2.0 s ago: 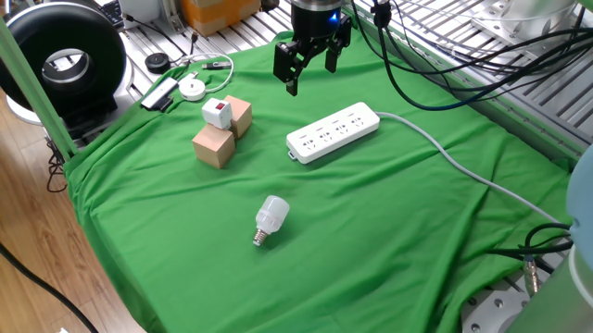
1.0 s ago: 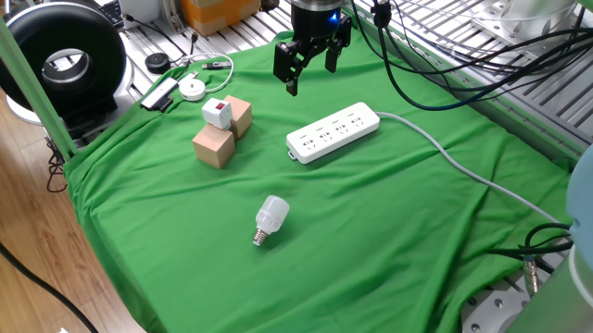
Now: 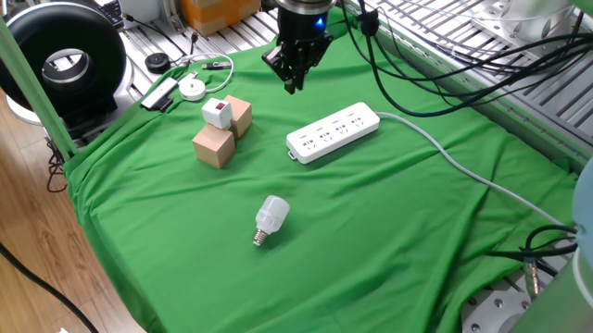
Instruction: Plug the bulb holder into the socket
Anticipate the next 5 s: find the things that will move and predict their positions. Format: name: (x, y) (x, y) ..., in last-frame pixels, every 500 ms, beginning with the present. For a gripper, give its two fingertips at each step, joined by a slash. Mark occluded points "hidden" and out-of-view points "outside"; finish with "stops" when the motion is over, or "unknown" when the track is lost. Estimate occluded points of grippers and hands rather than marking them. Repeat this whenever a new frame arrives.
gripper: (281, 93)/(301, 84) (278, 94)/(297, 85) (291, 98)/(310, 86) (296, 102)/(313, 89) (266, 100)/(284, 88) (242, 92)/(260, 81) (235, 90)/(253, 78) (220, 84)/(237, 73) (212, 88)/(229, 76) (210, 94)/(230, 79) (199, 101)/(221, 84)

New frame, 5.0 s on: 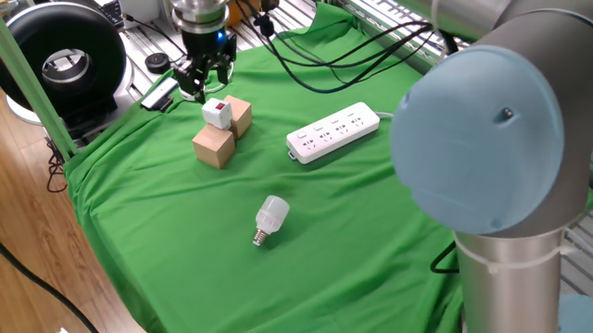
gripper: (200, 101)/(221, 84) (201, 107)/(221, 88) (207, 114)/(226, 95) (212, 118)/(230, 99) (213, 122)/(231, 103) (213, 125)/(230, 107) (215, 125)/(231, 109) stops

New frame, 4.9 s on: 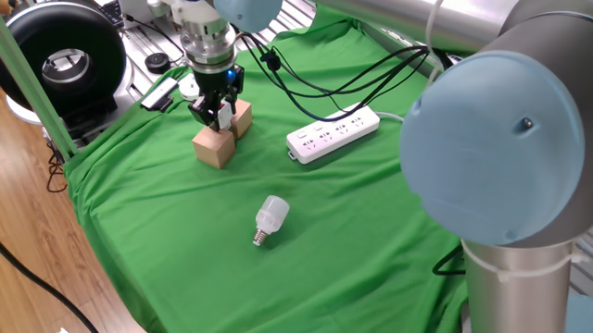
white bulb holder with red switch: (218, 114) (218, 114) (218, 114) (218, 114) (218, 114) (217, 114) (217, 114) (215, 112) (212, 111) (211, 105) (219, 94)
gripper: (215, 128)/(231, 112) (215, 126)/(231, 110) (215, 127)/(231, 111) (215, 128)/(231, 113) (215, 128)/(231, 113) (214, 127)/(231, 112) (215, 125)/(229, 112) (213, 124)/(228, 111) (208, 123)/(223, 110) (209, 116)/(223, 103) (214, 103)/(228, 89)

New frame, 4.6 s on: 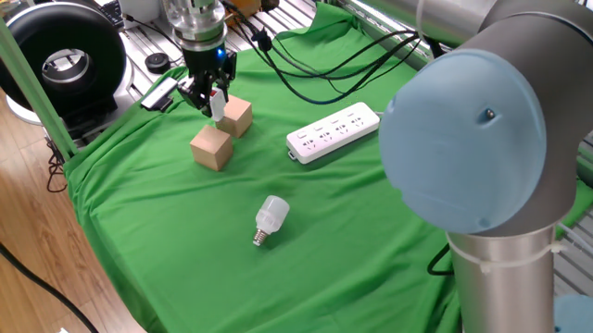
white bulb holder with red switch: (211, 104) (221, 91) (230, 78) (243, 69) (258, 66) (282, 68) (288, 73) (290, 80) (292, 97) (297, 104) (303, 108)
gripper: (209, 115)/(223, 102) (216, 101)/(230, 87) (227, 90)/(241, 76) (230, 81)/(247, 69) (264, 80)/(280, 69) (280, 79)/(296, 67) (284, 79)/(300, 66) (282, 91)/(300, 82) (284, 106)/(303, 98) (288, 112)/(308, 104) (298, 116)/(317, 107)

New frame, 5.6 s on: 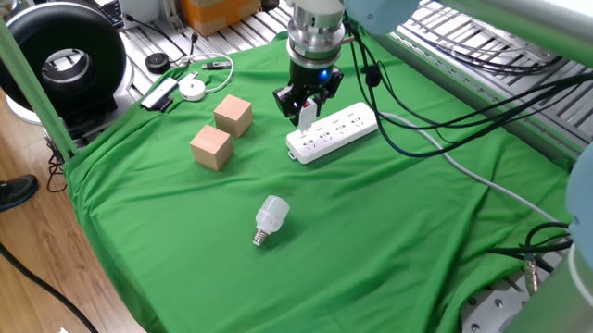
white bulb holder with red switch: (302, 113) (305, 118) (305, 120) (306, 121) stops
gripper: (293, 122)/(313, 114) (295, 127)/(314, 120) (296, 128)/(316, 121) stops

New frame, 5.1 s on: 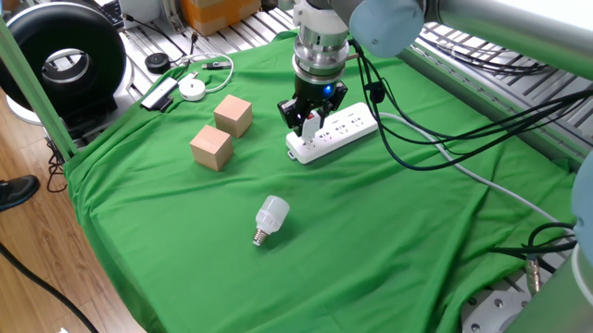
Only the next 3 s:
gripper: (297, 133)/(316, 125) (296, 133)/(316, 125) (295, 133)/(314, 126) (291, 136)/(310, 129) (295, 135)/(313, 126) (295, 132)/(325, 115) (311, 122)/(320, 117)

